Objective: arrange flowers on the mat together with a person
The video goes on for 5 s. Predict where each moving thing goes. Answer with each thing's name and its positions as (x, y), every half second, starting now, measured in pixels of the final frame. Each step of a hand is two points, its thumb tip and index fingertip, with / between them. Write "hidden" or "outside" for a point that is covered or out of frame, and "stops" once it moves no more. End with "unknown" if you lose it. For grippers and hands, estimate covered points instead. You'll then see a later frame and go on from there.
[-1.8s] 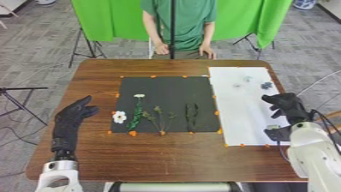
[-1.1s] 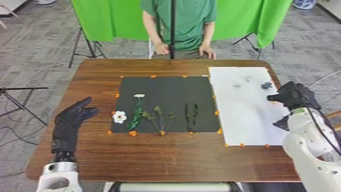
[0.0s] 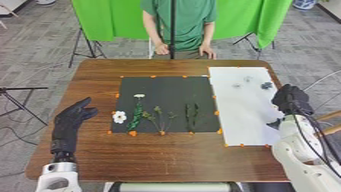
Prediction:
pale pink flower: (277, 107) hidden hidden hidden hidden (175, 78) (155, 97) (151, 107) (152, 110) (152, 111) (152, 113)
right robot hand: (279, 109)/(272, 102) (265, 89)/(258, 82) (269, 100)/(261, 96) (260, 107)/(252, 105) (223, 95)/(217, 92) (187, 84)/(182, 79) (158, 100)/(153, 95) (154, 108)/(148, 104) (156, 102)/(150, 96) (159, 94)/(152, 86) (170, 89)/(164, 80)

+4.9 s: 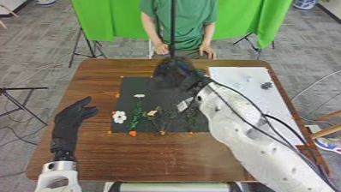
small white flower: (237, 84) (237, 84) (237, 84) (237, 84) (237, 84) (194, 96) (172, 105) (166, 110) stops
right robot hand: (161, 87)/(154, 78) (204, 97)/(204, 86) (246, 107)/(255, 94) (255, 114)/(265, 102) (250, 114)/(259, 102) (248, 111)/(256, 99) (249, 111)/(258, 99) (251, 112)/(260, 101) (251, 111)/(259, 101) (250, 113)/(257, 101) (256, 104)/(258, 93)
human hand on the left: (168, 50)/(166, 53) (155, 48)/(152, 54) (142, 47)/(139, 54) (194, 78)/(199, 79) (233, 87)/(239, 87) (190, 96)/(195, 96) (168, 104)/(171, 106) (164, 89)/(165, 93) (167, 44)/(166, 48) stops

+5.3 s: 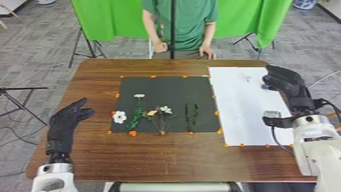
dark blue flower: (266, 85) hidden hidden (266, 85) (266, 85) (266, 86) (264, 85) (249, 80) (208, 90) (195, 102) (193, 106)
right robot hand: (265, 87)/(263, 78) (267, 90)/(254, 82) (269, 90)/(254, 83) (273, 91)/(262, 86) (271, 93)/(263, 90) (269, 92)/(263, 87) (266, 89)/(261, 83) (253, 82)/(246, 76) (211, 91)/(204, 85) (198, 102)/(191, 96) (196, 105)/(187, 99)
human hand on the right: (201, 55)/(210, 59) (201, 55)/(210, 59) (201, 55)/(210, 59) (203, 54)/(211, 58) (211, 52)/(217, 57) (213, 51)/(217, 56) (213, 51)/(217, 55) (207, 52)/(212, 56) (199, 54)/(209, 58) stops

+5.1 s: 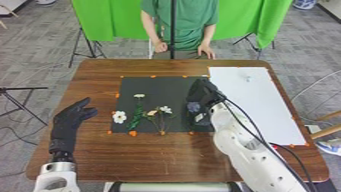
light blue flower: (248, 79) (248, 79) hidden (248, 79) (248, 79) (238, 82) hidden hidden hidden (201, 120) (201, 120)
right robot hand: (197, 106)/(187, 99) (200, 102)/(190, 94) (235, 85)/(235, 75) (250, 90)/(257, 79) (252, 97)/(262, 87) (254, 98)/(265, 88) (256, 98)/(266, 88) (257, 98)/(266, 88) (258, 97)/(265, 89) (259, 96)/(264, 90) (264, 95)/(268, 90)
human hand on the left: (167, 46)/(165, 50) (167, 46)/(165, 50) (149, 49)/(146, 54) (173, 60)/(174, 62) (236, 79)/(243, 76) (236, 84)/(240, 81) (208, 113)/(214, 115) (192, 100)/(197, 103) (181, 75)/(183, 79) (170, 50)/(169, 54) (167, 45)/(166, 49)
human hand on the right: (199, 54)/(209, 58) (199, 54)/(209, 58) (199, 54)/(209, 58) (198, 54)/(208, 58) (197, 54)/(206, 58) (196, 55)/(205, 58) (196, 55)/(205, 58) (196, 52)/(201, 56) (196, 49)/(196, 52) (196, 46)/(192, 49) (227, 27)/(237, 34)

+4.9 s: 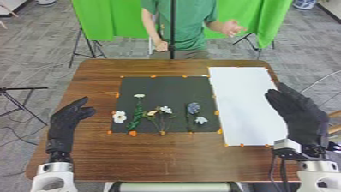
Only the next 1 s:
human hand on the right: (234, 21)/(246, 29) (196, 50)/(199, 53) (197, 51)/(199, 55)

